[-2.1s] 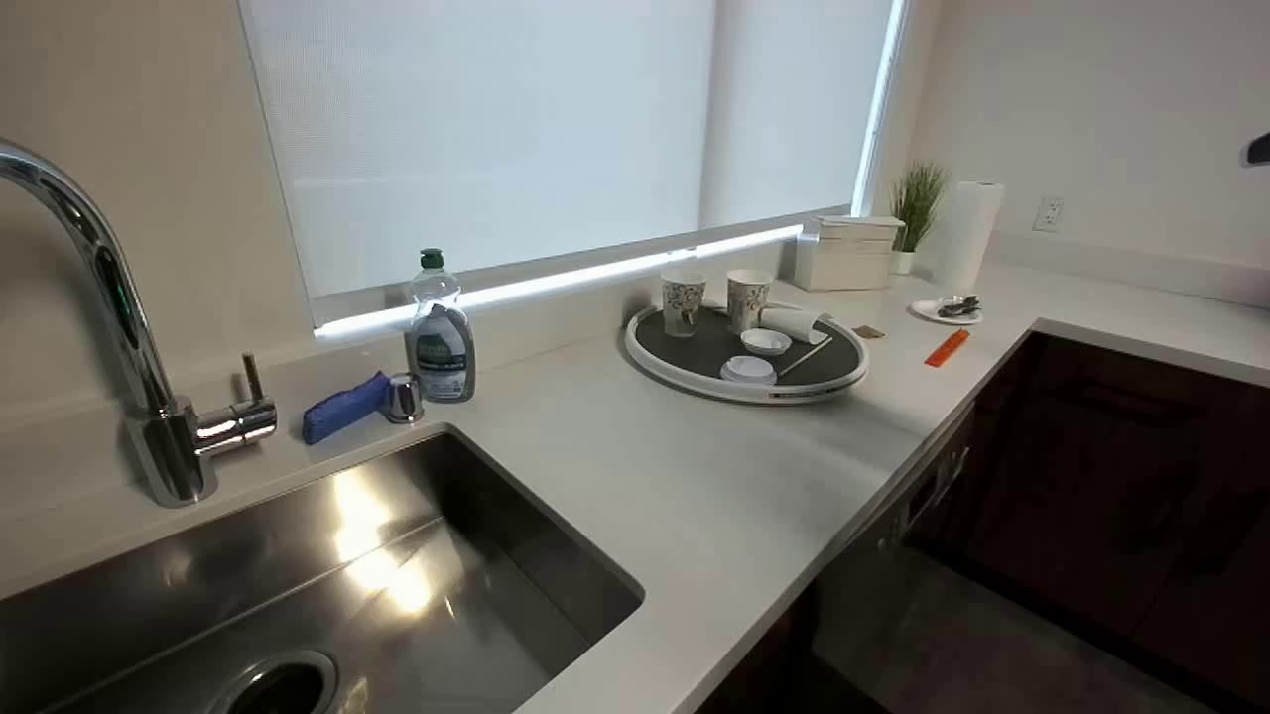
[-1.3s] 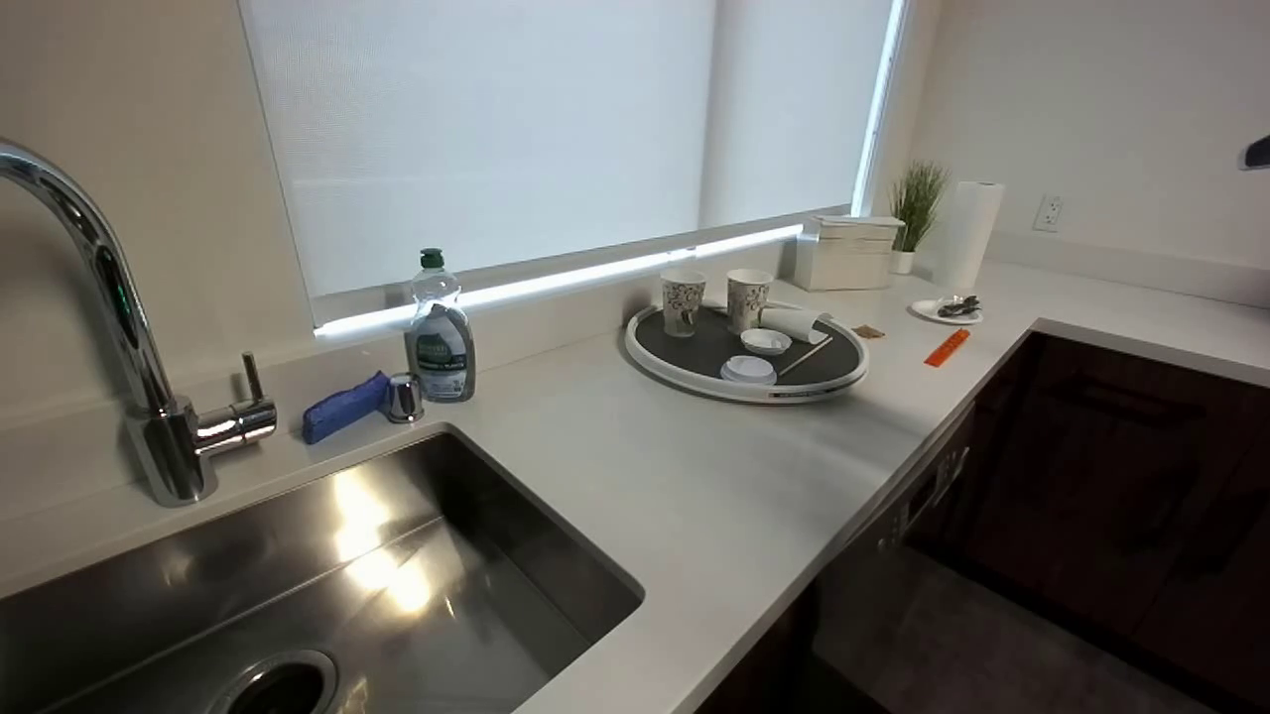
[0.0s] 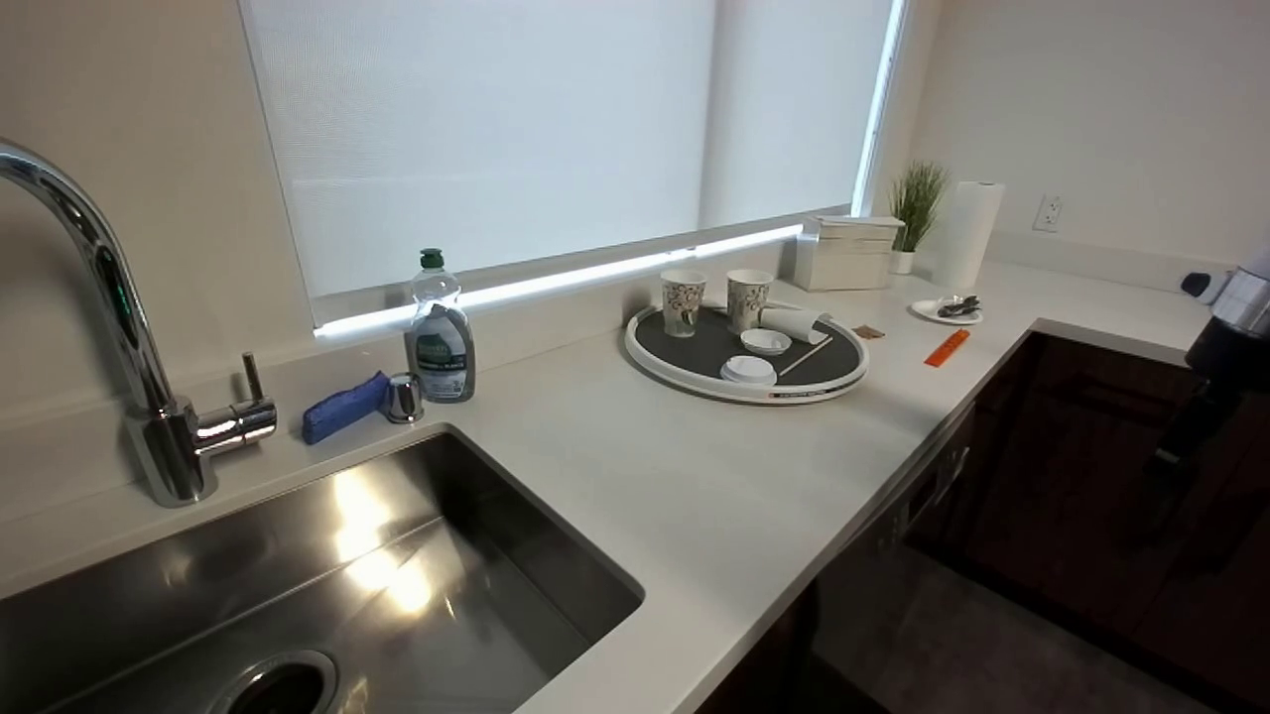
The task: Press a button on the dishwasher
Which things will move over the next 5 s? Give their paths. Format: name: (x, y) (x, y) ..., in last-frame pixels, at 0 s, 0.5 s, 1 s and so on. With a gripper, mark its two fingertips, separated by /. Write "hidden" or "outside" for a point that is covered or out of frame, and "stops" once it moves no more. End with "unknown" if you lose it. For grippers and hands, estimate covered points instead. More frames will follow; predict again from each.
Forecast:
gripper: (1173, 447)/(1152, 473) (1162, 442)/(1138, 470) (1146, 459)/(1119, 491) (1137, 477)/(1109, 507) (1136, 469)/(1106, 500) (1109, 477)/(1075, 503) (1078, 477)/(1041, 495) (1073, 521)/(1041, 537) (1062, 518)/(1031, 534) (1038, 509)/(1009, 524) (1017, 508)/(992, 522)

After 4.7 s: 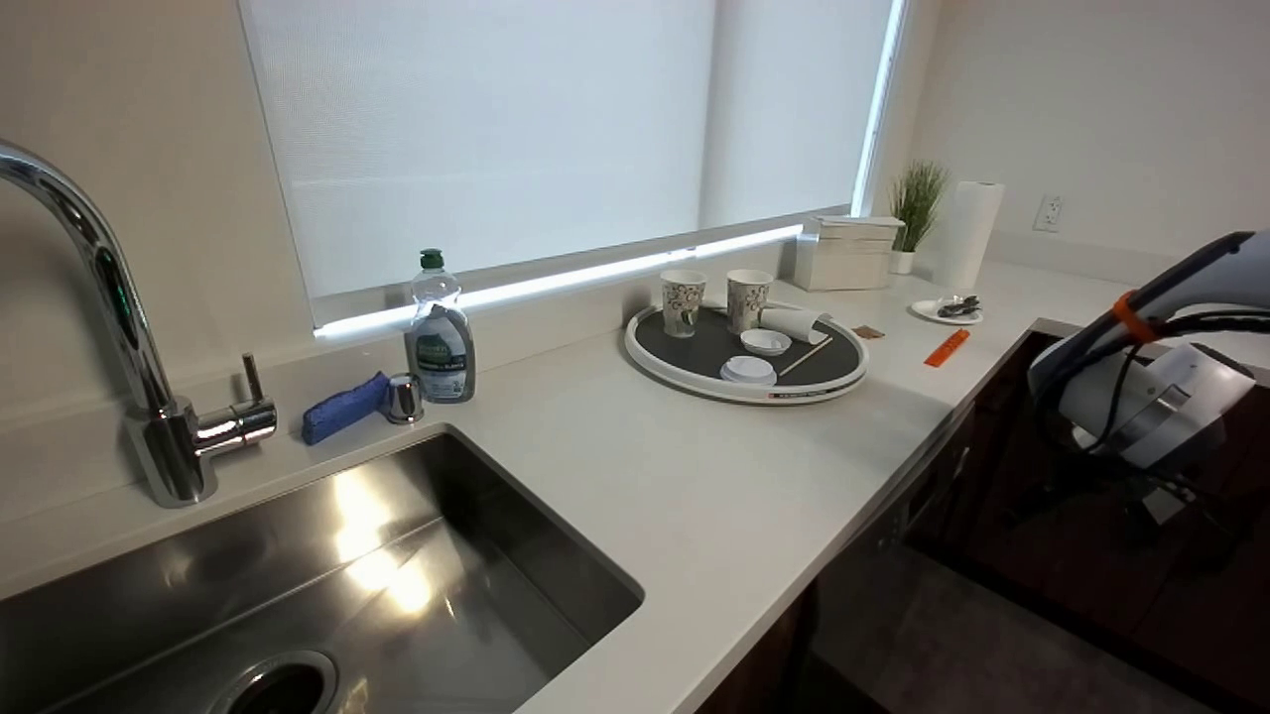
gripper: (1031, 509)/(1004, 523) (1005, 507)/(984, 519) (980, 505)/(974, 509) (970, 500)/(970, 500) (962, 494)/(962, 495) (951, 489)/(951, 489) (951, 488)/(951, 488) (954, 484)/(954, 484) (958, 477)/(958, 477) stops

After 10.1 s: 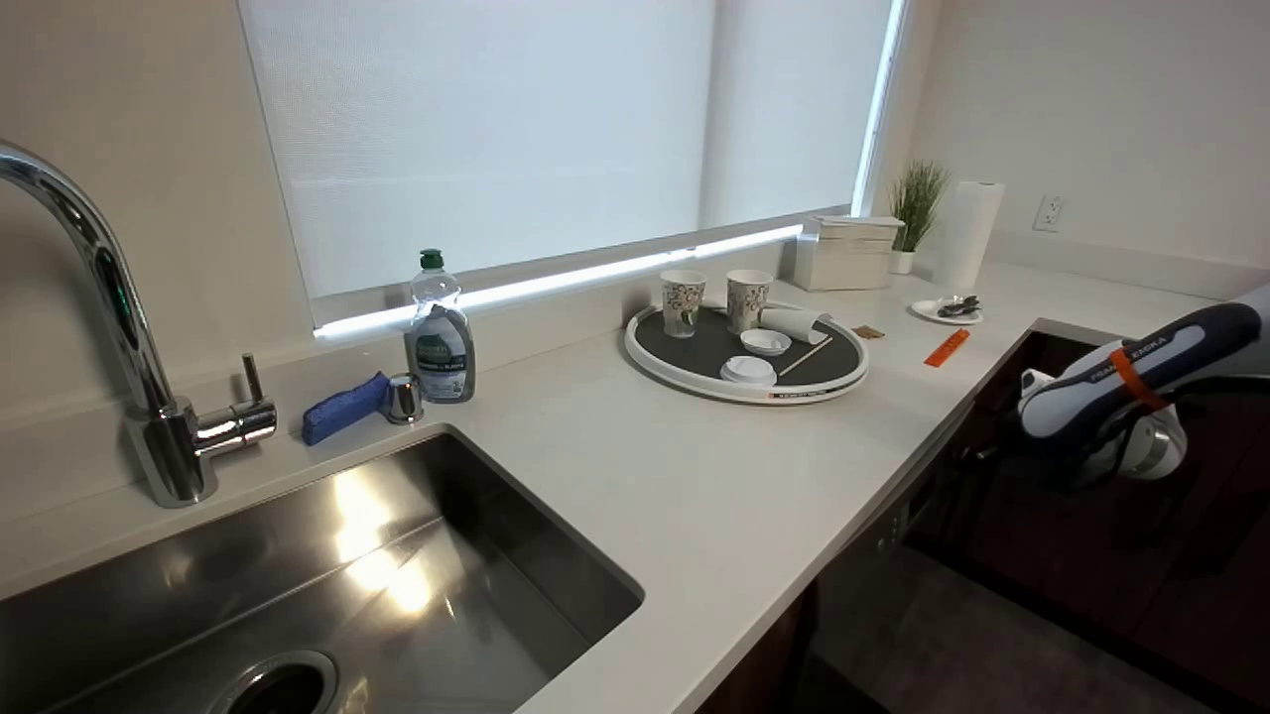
gripper: (963, 471)/(963, 471) (968, 471)/(968, 471) (975, 476)/(975, 476) (975, 476)/(975, 476) (967, 480)/(967, 480) (959, 477)/(959, 477) (961, 475)/(961, 475) (964, 470)/(964, 470) (970, 463)/(970, 463) (977, 466)/(976, 466) (1003, 475)/(998, 477)

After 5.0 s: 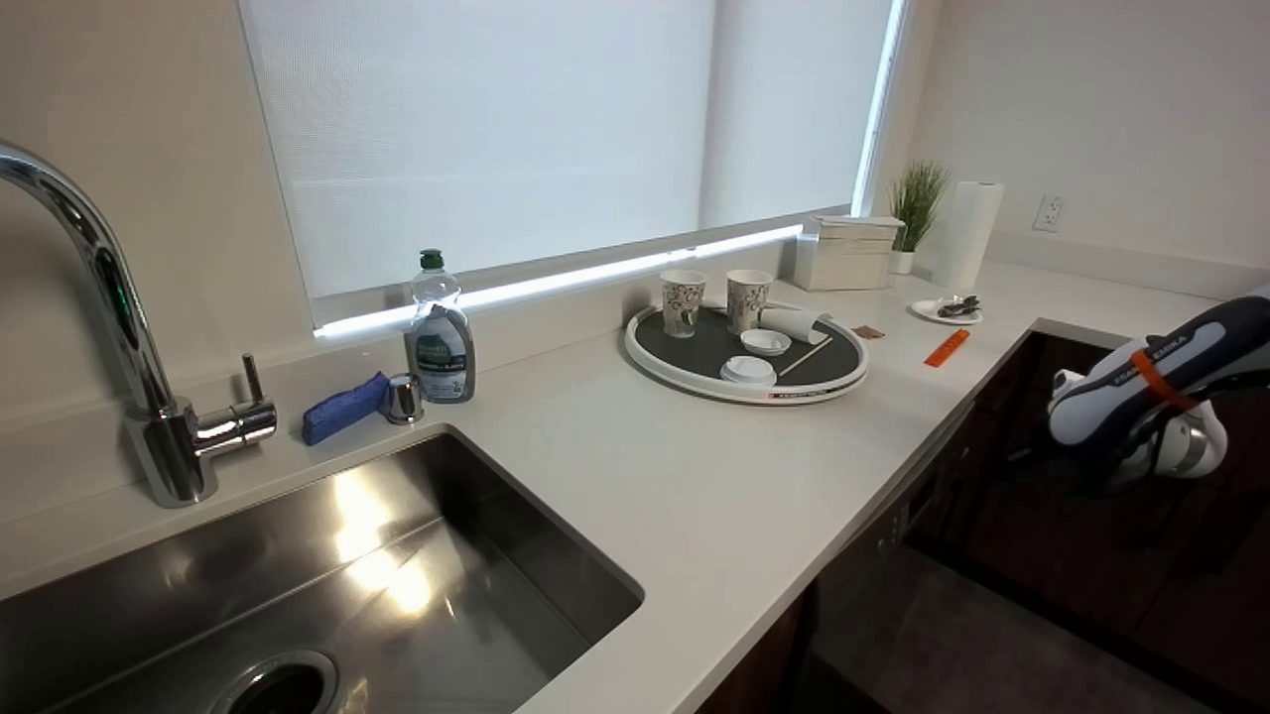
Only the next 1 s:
gripper: (1003, 475)/(998, 477) (1023, 480)/(998, 490) (1041, 488)/(1008, 502)

